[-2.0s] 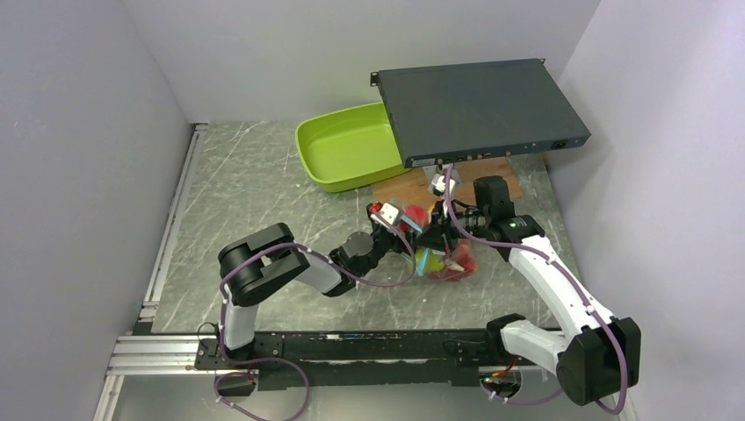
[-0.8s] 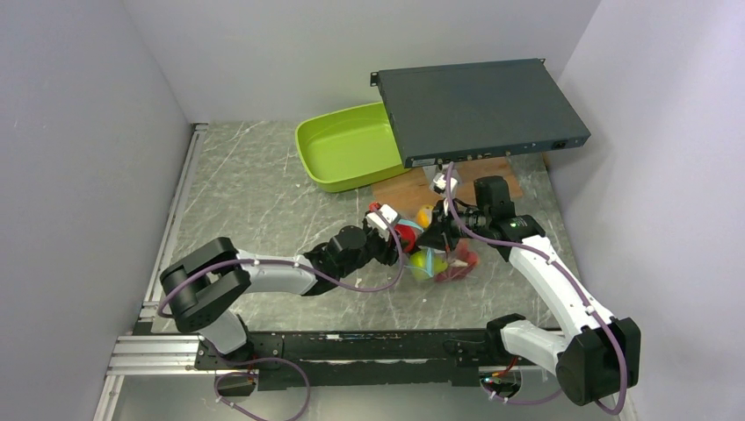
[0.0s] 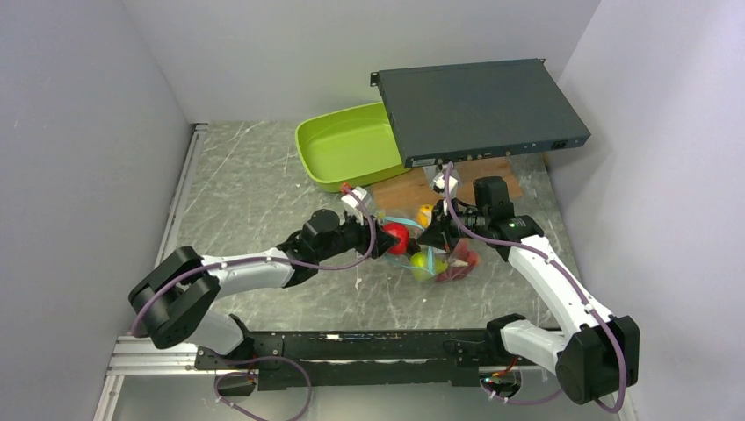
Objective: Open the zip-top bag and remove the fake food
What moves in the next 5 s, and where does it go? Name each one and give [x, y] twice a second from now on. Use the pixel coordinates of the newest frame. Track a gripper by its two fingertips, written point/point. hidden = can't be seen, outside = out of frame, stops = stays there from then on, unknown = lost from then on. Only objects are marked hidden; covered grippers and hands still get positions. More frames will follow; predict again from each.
red toy apple: [395, 238] [375, 224] [347, 182] [326, 144] [328, 147] [332, 155] [326, 148] [327, 135] [340, 131] stops
robot's left gripper: [386, 230]/[398, 239] [373, 228]/[382, 234] [329, 182]/[337, 181] [315, 145]/[324, 137] [318, 148]/[327, 140] [318, 153]/[332, 142] [312, 143]/[328, 136] [304, 182]/[326, 186] [288, 214]/[310, 220] [310, 227]/[325, 241] [352, 248]/[364, 277]
robot's right gripper: [417, 239]/[418, 239] [417, 239]/[418, 239] [417, 239]/[417, 239] [417, 239]/[418, 239] [418, 239]/[418, 239] [424, 238]/[425, 238] [427, 238]/[427, 238] [428, 245]/[428, 245] [429, 247]/[429, 246] [430, 251]/[430, 251] [433, 253]/[433, 253]

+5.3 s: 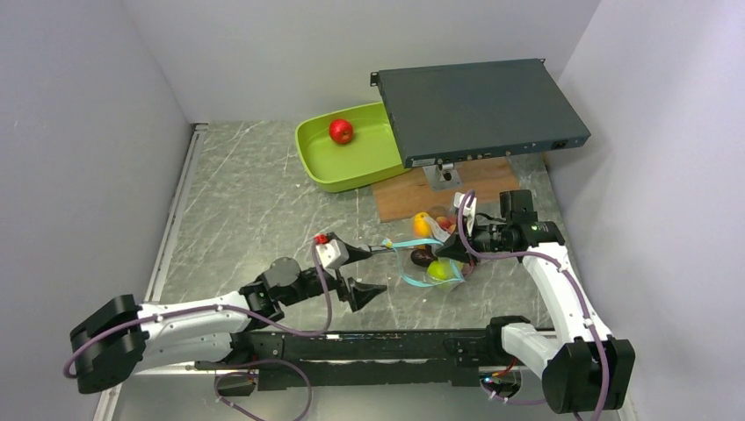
robot's left gripper: [371, 254]/[386, 286] [386, 262]/[403, 293] [402, 259]/[419, 286] [417, 263]/[430, 276] [426, 263]/[442, 274] [427, 266]/[439, 274] [429, 264]/[447, 279] [429, 264]/[446, 279] [428, 267]/[441, 280] [433, 268]/[446, 280] [429, 271]/[437, 279]

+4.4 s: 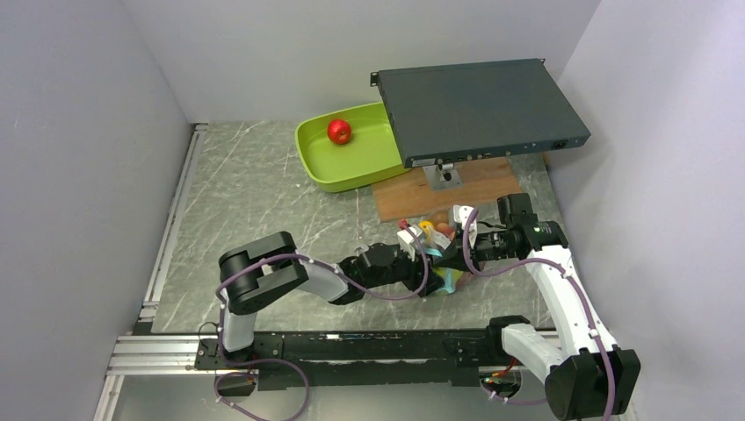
green toy pear: [445, 276] [438, 273] [431, 270] [416, 263] [400, 259] [372, 235] [343, 190] [328, 156] [326, 151] [326, 155] [333, 161]
robot's left gripper: [431, 267]/[446, 281] [432, 271]/[440, 278] [419, 265]/[428, 275] [405, 257]/[415, 266] [393, 255]/[402, 268] [362, 232]/[372, 243] [325, 191]/[339, 195] [314, 155]/[328, 155] [316, 152]/[330, 151] [309, 154]/[333, 153] [307, 152]/[336, 151]

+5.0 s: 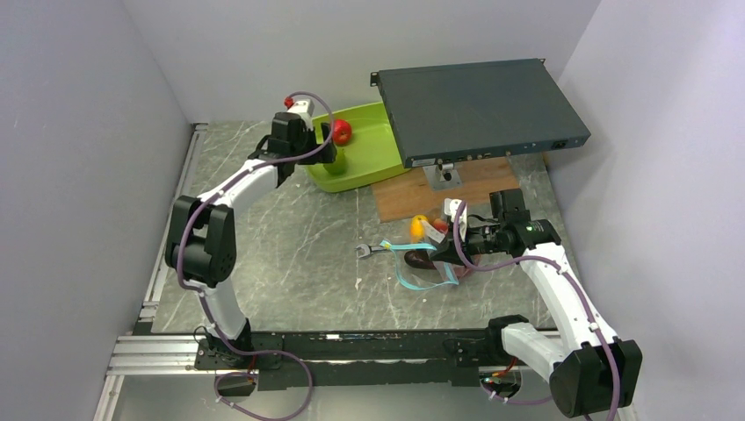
green toy pear: [334, 162] [322, 143] stops
robot's left gripper: [307, 152]/[336, 152] [316, 179]/[338, 183] [361, 238]/[373, 261] [382, 254]/[394, 285] [387, 256]/[400, 289] [401, 249]/[413, 283] [407, 251]/[418, 285] [409, 255]/[422, 286] [406, 253]/[419, 286] [420, 266]/[428, 292] [413, 254]/[424, 277]

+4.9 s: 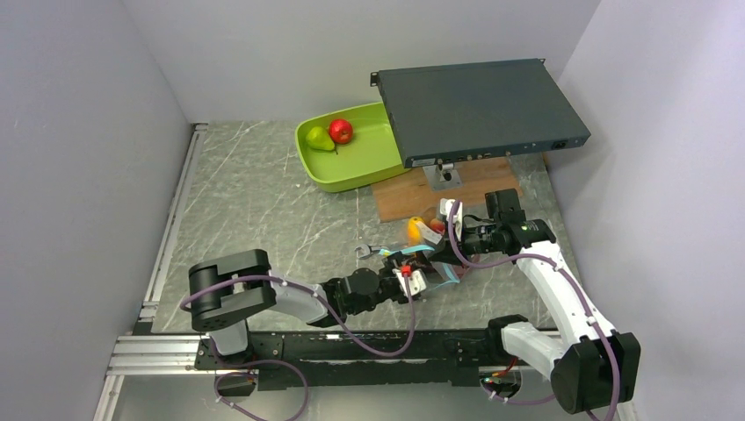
dark purple toy plum: [419, 264] [421, 263] [424, 262] [425, 260] [427, 258] [426, 256] [422, 258] [417, 266] [410, 277] [393, 271] [372, 243]
dark red elongated toy food: [453, 268] [453, 268] [454, 268] [456, 268] [457, 268] [458, 268] [455, 268] [450, 266] [442, 266] [436, 266] [435, 266]
robot's left gripper: [415, 257]/[425, 279] [416, 246]/[430, 271] [417, 238]/[434, 266] [421, 235]/[438, 261] [419, 234]/[437, 260] [418, 234]/[433, 253] [415, 240]/[427, 258] [414, 251]/[424, 271] [412, 268]/[416, 290] [400, 271]/[400, 292] [376, 238]/[380, 259]

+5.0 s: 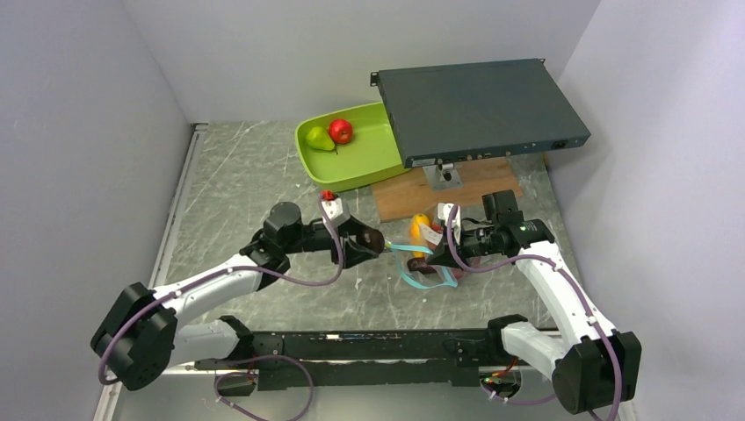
dark purple toy plum: [370, 241] [341, 179] [333, 157] [329, 161] [328, 169] [322, 160] [314, 154] stops
robot's left gripper: [372, 233]/[377, 253] [337, 175]/[351, 185] [329, 156]/[345, 158] [322, 162]/[340, 163] [316, 154]/[339, 157] [293, 161]/[322, 166] [326, 198]/[349, 213] [373, 253]/[391, 277] [396, 255]/[415, 279] [406, 252]/[426, 274] [404, 245]/[426, 266]

